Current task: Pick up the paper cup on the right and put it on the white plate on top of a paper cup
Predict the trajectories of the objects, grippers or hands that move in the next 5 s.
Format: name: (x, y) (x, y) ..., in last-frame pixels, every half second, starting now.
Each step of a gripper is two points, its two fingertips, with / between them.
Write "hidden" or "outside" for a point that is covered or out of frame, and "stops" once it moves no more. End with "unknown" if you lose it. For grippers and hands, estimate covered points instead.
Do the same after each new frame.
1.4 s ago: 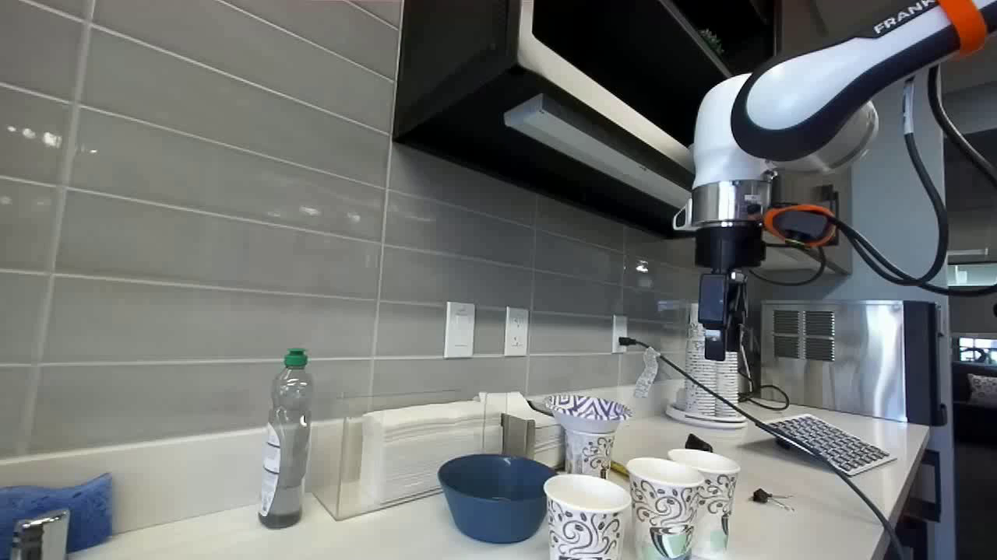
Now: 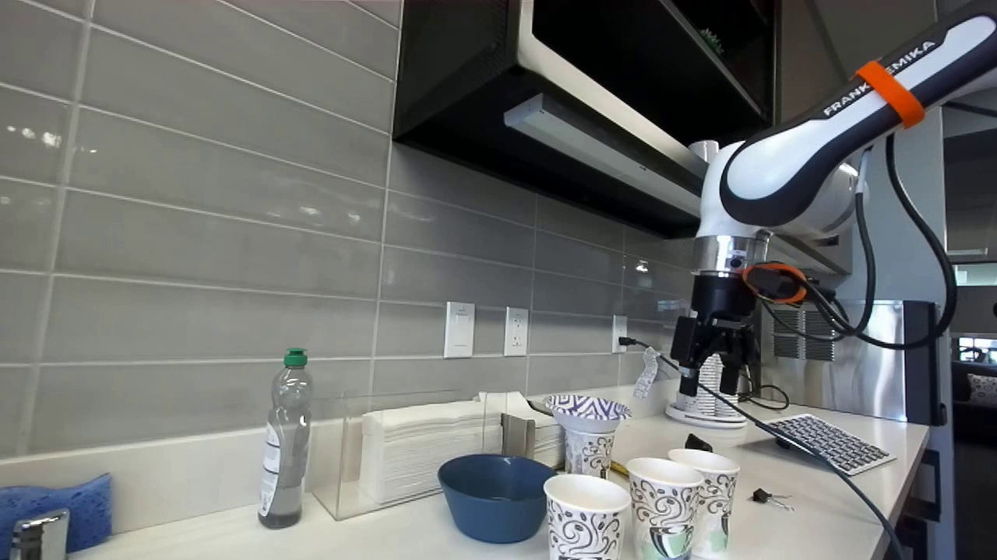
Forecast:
patterned paper cup: (703, 506) (703, 506) (703, 506) (703, 506) (703, 502) (703, 493) (700, 484) (697, 443) (682, 373) (651, 345) (611, 352)
gripper: (727, 394)/(690, 396) (740, 424)/(704, 429) (736, 450)/(707, 459) (732, 468)/(716, 476) (724, 473)/(722, 474) (715, 455)/(714, 455) (716, 456)/(715, 457) (709, 418)/(708, 419) (705, 341)/(705, 341) (662, 314)/(661, 314) (619, 327)/(618, 327)

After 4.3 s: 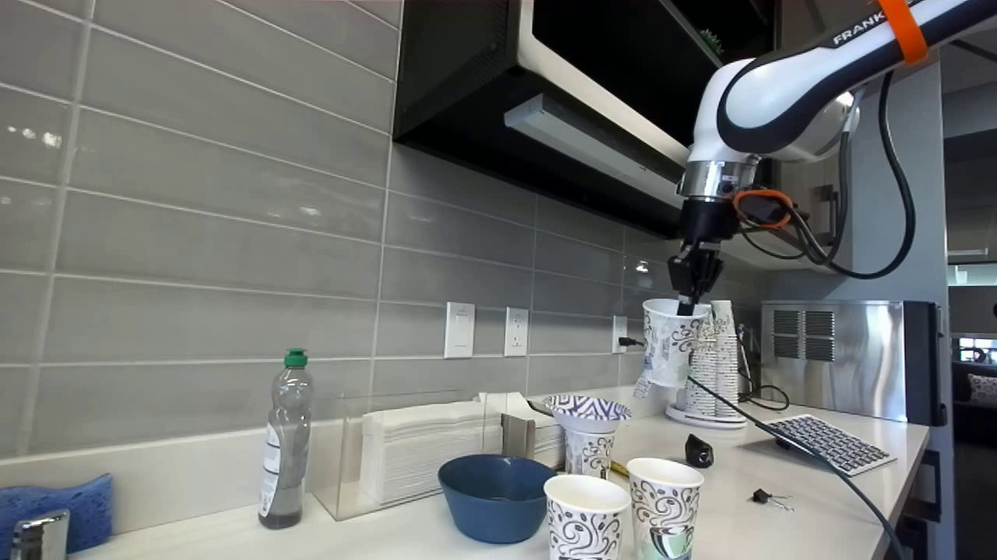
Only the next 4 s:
patterned paper cup: (670, 342) (630, 349) (595, 357) (591, 371) (595, 381) (596, 389) stops
gripper: (686, 318)/(685, 318) (635, 319)/(634, 319) (611, 335)/(610, 335) (608, 349)/(607, 349) (613, 358)/(612, 358) (611, 367)/(608, 367) (625, 361)/(600, 361) (645, 338)/(605, 336) (673, 337)/(632, 331)

